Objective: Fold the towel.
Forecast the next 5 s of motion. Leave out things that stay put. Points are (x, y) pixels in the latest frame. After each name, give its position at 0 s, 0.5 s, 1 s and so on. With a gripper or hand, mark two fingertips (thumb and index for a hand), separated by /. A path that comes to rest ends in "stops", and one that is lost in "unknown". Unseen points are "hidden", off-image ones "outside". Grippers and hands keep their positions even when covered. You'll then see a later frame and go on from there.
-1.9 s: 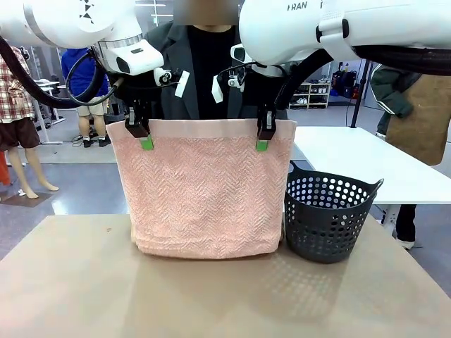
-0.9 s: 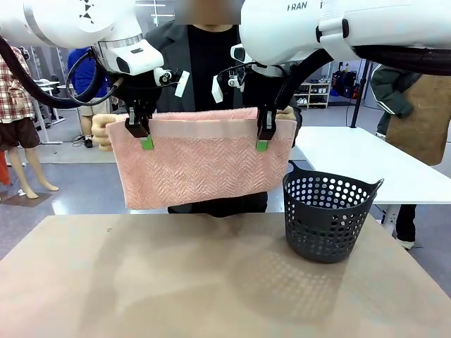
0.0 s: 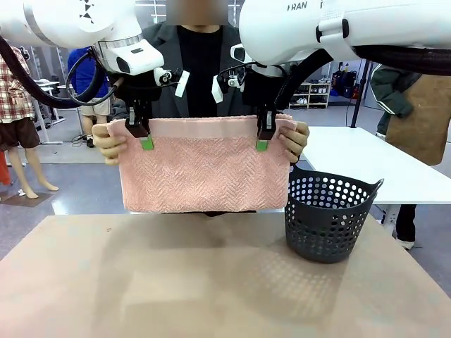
pink towel: (204, 163) (204, 161) (204, 161) (204, 160) (204, 158) (205, 156) (193, 182) (190, 209) (199, 226) (207, 242) (206, 252)
left gripper: (148, 149)/(148, 146) (148, 149)/(148, 146) (148, 149)/(148, 146) (142, 139)/(143, 133) (133, 122)/(134, 112) (123, 105)/(126, 91) (72, 94)/(76, 81) outside outside outside outside
right gripper: (261, 151)/(261, 146) (261, 151)/(261, 146) (261, 151)/(261, 146) (267, 142)/(266, 135) (276, 126)/(275, 115) (285, 111)/(284, 96) (338, 96)/(338, 81) (383, 98)/(387, 85) (403, 113)/(412, 100) (423, 127)/(437, 115) (431, 133)/(447, 120)
hand on the left: (113, 123)/(125, 139) (111, 125)/(126, 134) (111, 125)/(126, 134) (111, 124)/(127, 133) (113, 123)/(128, 132) (114, 122)/(129, 131) (116, 164)/(116, 173) (140, 199)/(132, 211) (178, 210)/(172, 226) (217, 221)/(213, 241) (218, 215)/(218, 232)
hand on the right: (291, 123)/(280, 130) (292, 123)/(280, 130) (292, 123)/(280, 130) (292, 123)/(279, 130) (292, 122)/(279, 130) (292, 121)/(279, 130) (268, 159)/(267, 170) (249, 195)/(256, 206) (244, 211)/(251, 223) (239, 227)/(246, 240) (232, 236)/(242, 248)

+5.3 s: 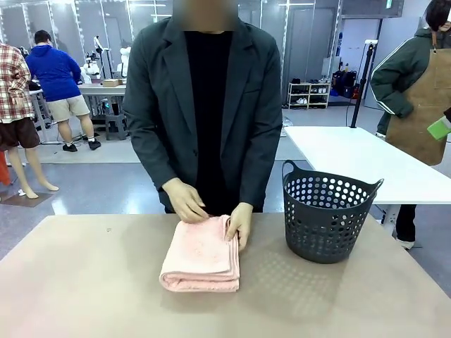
pink towel: (202, 255) (200, 267) stops
black perforated basket: (328, 214) (328, 214) (327, 189) (326, 165) (325, 140) (337, 125) (340, 125) (341, 130) stops
left gripper: outside outside outside outside outside outside outside outside outside (61, 195)/(30, 206) (109, 214)/(81, 231)
hand on the left: (204, 206)/(208, 217) (153, 212)/(147, 220) (173, 213)/(167, 221) (193, 213)/(187, 221) (214, 214)/(206, 222) (280, 193)/(272, 200) (294, 190)/(285, 198) (294, 192)/(285, 200) (297, 193)/(287, 202) (301, 194)/(291, 203) (288, 197)/(277, 204)
hand on the right: (228, 239)/(239, 250) (242, 239)/(245, 258) (266, 197)/(269, 211) (289, 156)/(293, 165) (313, 114)/(318, 118) (317, 108)/(317, 115) (310, 112)/(308, 120) (301, 119)/(297, 127) outside outside outside

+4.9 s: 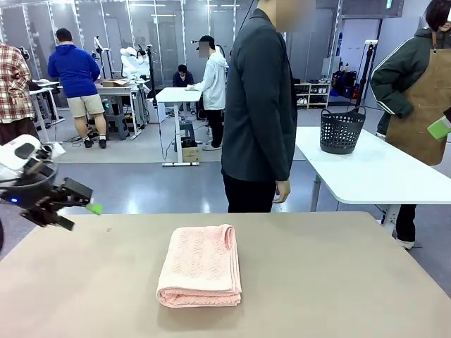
pink towel: (200, 267) (200, 267) (200, 267) (200, 267) (200, 267) (200, 267) (202, 267) (203, 266) (203, 266) (189, 265) (155, 263)
left gripper: (101, 211)/(73, 227) (142, 225)/(117, 246) (167, 239)/(144, 263) (173, 240)/(154, 263) (179, 241)/(163, 264) (183, 244)/(168, 266) (186, 251)/(177, 266) (185, 254)/(181, 262) (185, 255)/(182, 261) (172, 253)/(169, 259) (140, 250)/(136, 255)
hand on the left: (287, 195)/(276, 202) (292, 206)/(283, 214) (275, 203)/(263, 210) (274, 195)/(263, 202) (275, 188)/(264, 195) (278, 185)/(267, 192) (279, 186)/(268, 193) stops

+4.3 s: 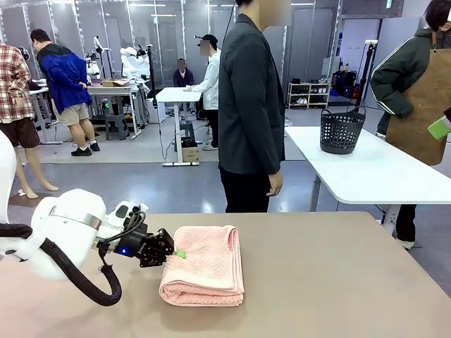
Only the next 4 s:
pink towel: (203, 266) (169, 264) (135, 262) (104, 261) (86, 263) (69, 264) (58, 265) stops
left gripper: (185, 255)/(182, 261) (153, 251)/(149, 257) (120, 247)/(117, 252) (90, 244)/(86, 249) (70, 241)/(60, 249) (51, 239)/(35, 249) (38, 235)/(18, 247) (35, 230)/(14, 243) (31, 225)/(9, 238)

